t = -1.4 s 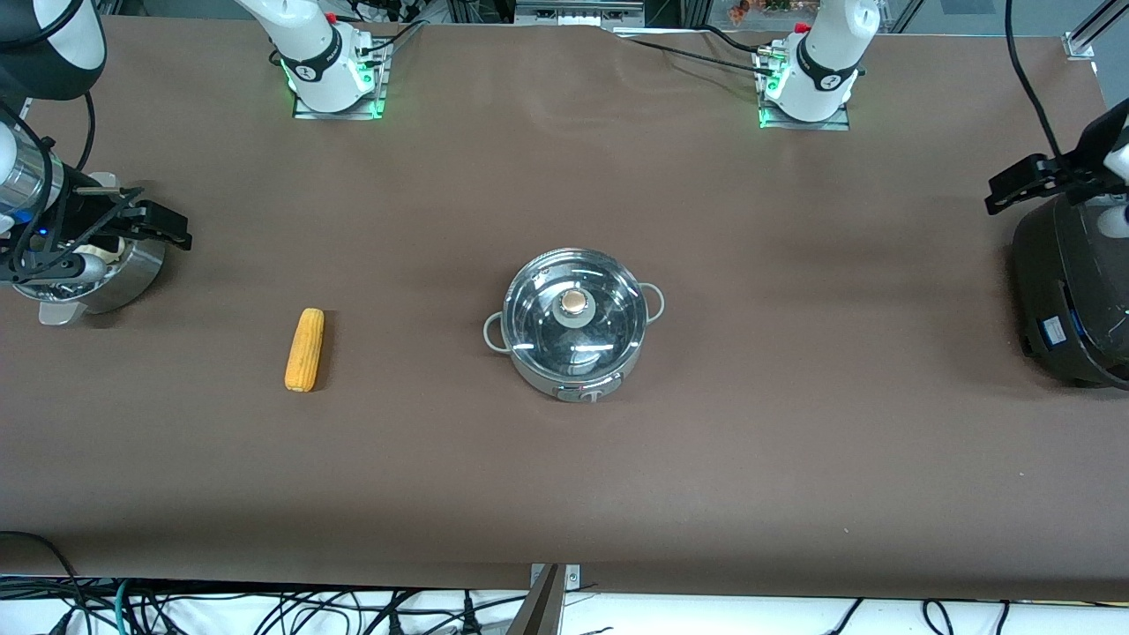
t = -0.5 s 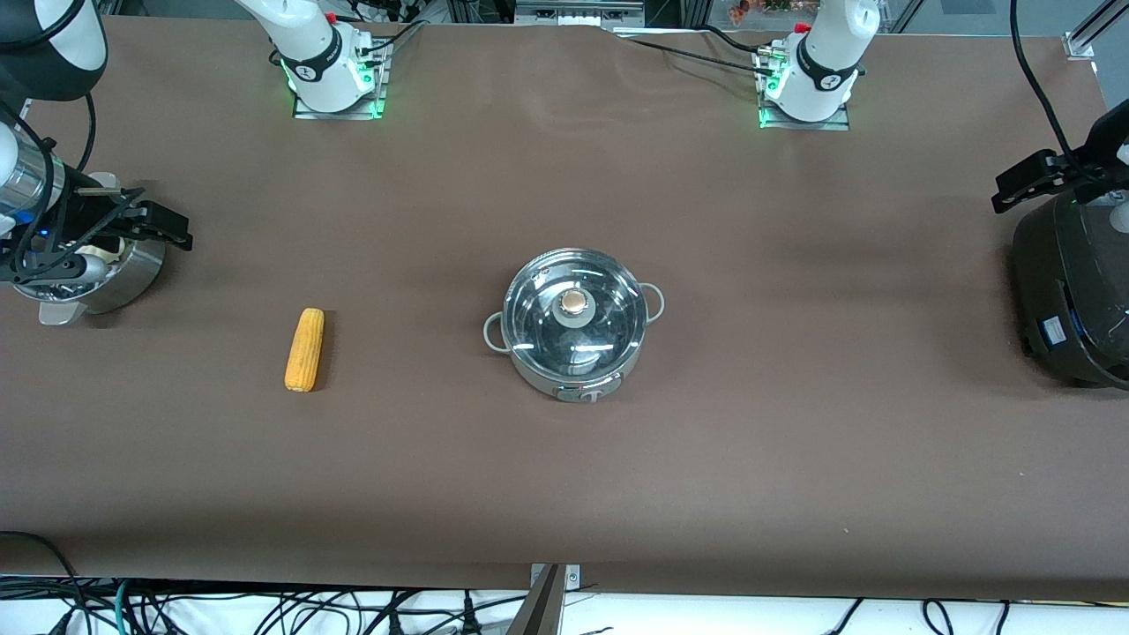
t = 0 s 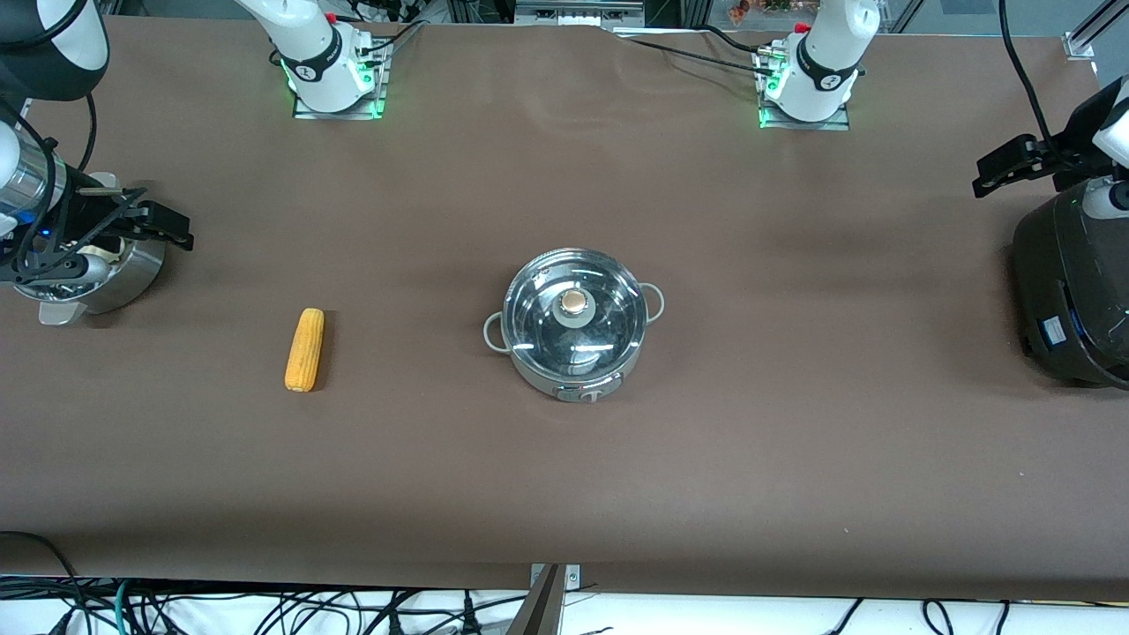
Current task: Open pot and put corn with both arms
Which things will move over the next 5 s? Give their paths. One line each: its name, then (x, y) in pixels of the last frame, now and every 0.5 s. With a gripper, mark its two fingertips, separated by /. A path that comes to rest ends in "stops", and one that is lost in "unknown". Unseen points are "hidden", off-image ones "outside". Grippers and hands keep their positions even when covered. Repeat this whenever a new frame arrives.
yellow corn cob: (305, 349) (305, 349) (305, 349) (305, 349) (305, 349) (305, 349) (305, 349) (305, 349) (306, 350) (299, 351) (273, 339)
robot's left gripper: (978, 190)/(1053, 184) (978, 190)/(1052, 184) (983, 190)/(1057, 183) (985, 191)/(1059, 183) (985, 191)/(1059, 183) (986, 192)/(1059, 184) (984, 195)/(1057, 187) (940, 229)/(1008, 224) (795, 241)/(859, 239) (663, 264)/(721, 254) (591, 278)/(646, 266)
robot's right gripper: (120, 246)/(187, 244) (120, 246)/(187, 244) (120, 246)/(187, 244) (120, 246)/(187, 244) (124, 265)/(189, 264) (201, 330)/(257, 326) (263, 341)/(309, 340) (274, 349)/(319, 348) (296, 351)/(318, 350) (293, 352)/(314, 351) (266, 344)/(282, 343)

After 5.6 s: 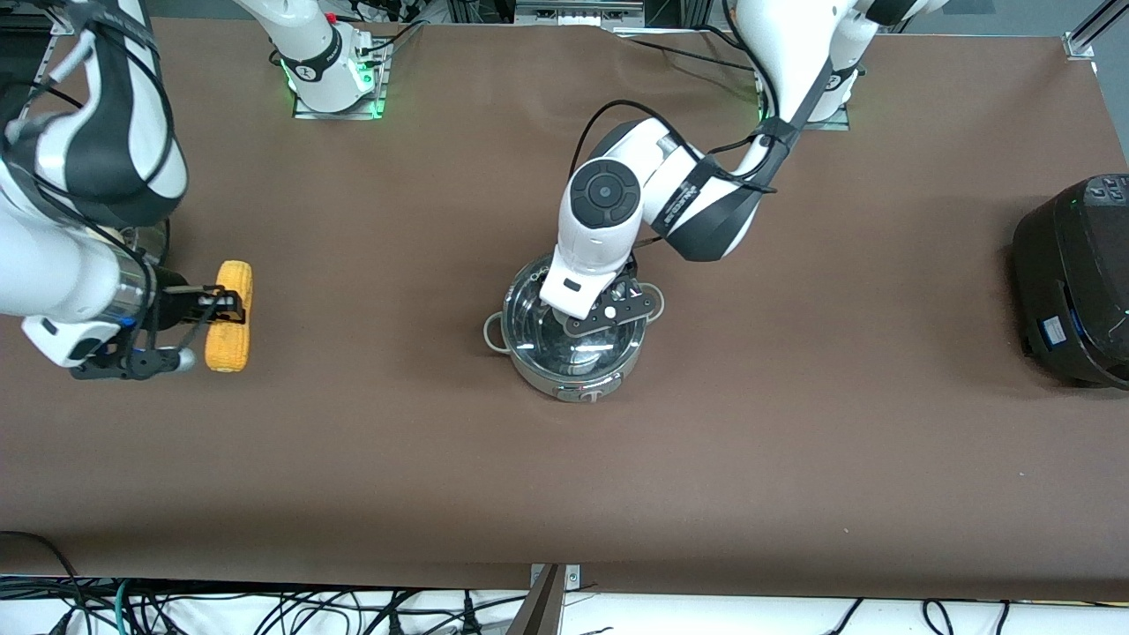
yellow corn cob: (229, 316) (224, 312) (224, 312) (266, 306) (332, 295) (407, 296) (511, 299) (553, 328) (564, 331) stops
glass pot lid with knob: (573, 312) (573, 312) (575, 314) (578, 316) (613, 321) (732, 338) (809, 338) (829, 347) stops
robot's left gripper: (557, 299)/(608, 284) (555, 309)/(604, 294) (561, 311)/(591, 302) (563, 311)/(589, 303) (586, 319)/(614, 309) (735, 333)/(763, 326) (811, 336)/(837, 335) (825, 341)/(850, 343) (821, 337)/(853, 338) (828, 325)/(876, 327) (900, 270)/(959, 272)
robot's right gripper: (221, 318)/(240, 317) (215, 314)/(235, 313) (216, 314)/(236, 312) (255, 310)/(274, 307) (319, 297)/(339, 294) (401, 300)/(420, 298) (502, 304)/(521, 302) (545, 331)/(562, 329) (556, 330)/(573, 328) (560, 332)/(579, 329) (544, 329)/(594, 323)

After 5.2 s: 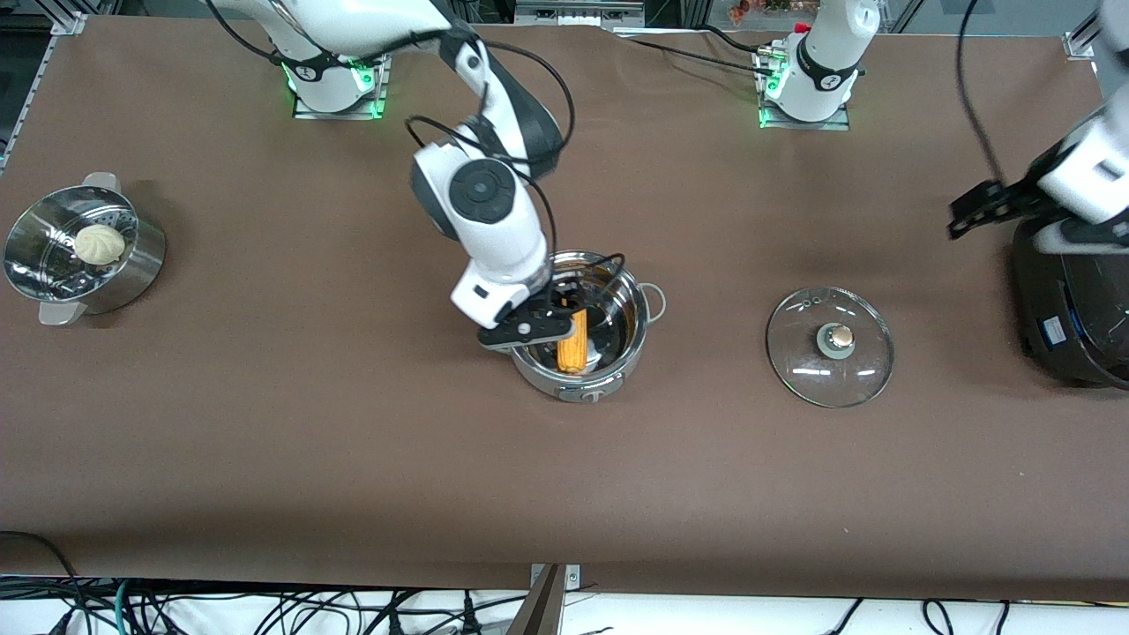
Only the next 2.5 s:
robot's left gripper: (955, 231)/(1023, 231) (1013, 182)/(1091, 180) (1023, 191)/(1098, 187) stops
robot's right gripper: (512, 323)/(566, 316) (291, 310)/(357, 295) (140, 299)/(213, 289) (89, 291)/(160, 283) (93, 234)/(163, 226) (108, 221)/(175, 215)

